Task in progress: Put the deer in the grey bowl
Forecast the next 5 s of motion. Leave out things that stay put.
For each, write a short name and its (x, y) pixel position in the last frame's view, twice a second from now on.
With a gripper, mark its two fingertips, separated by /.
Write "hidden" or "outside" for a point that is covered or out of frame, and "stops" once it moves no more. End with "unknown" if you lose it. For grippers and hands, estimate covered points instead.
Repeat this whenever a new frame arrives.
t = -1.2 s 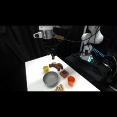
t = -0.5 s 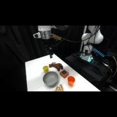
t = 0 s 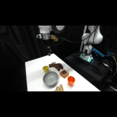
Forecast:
brown plush deer: (56, 66) (56, 66) (56, 66) (56, 66) (56, 66) (56, 66) (55, 64) (53, 63) (50, 63) (48, 63) (47, 68)
gripper: (48, 52)/(49, 55) (51, 53)/(51, 57) (52, 56)/(53, 60) (54, 59)/(54, 63) (55, 63)/(56, 66) (55, 65)/(55, 67) (54, 65)/(54, 66) (53, 59)/(53, 60) (50, 57)/(51, 57) (47, 62)/(47, 63) (46, 68)/(47, 69)

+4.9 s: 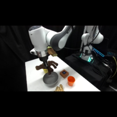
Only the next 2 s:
brown plush deer: (47, 67) (48, 71) (49, 74) stops
gripper: (46, 67)/(47, 68) (47, 71)/(48, 72) (47, 72)/(49, 76) (46, 68)/(48, 75) (44, 61)/(47, 67)

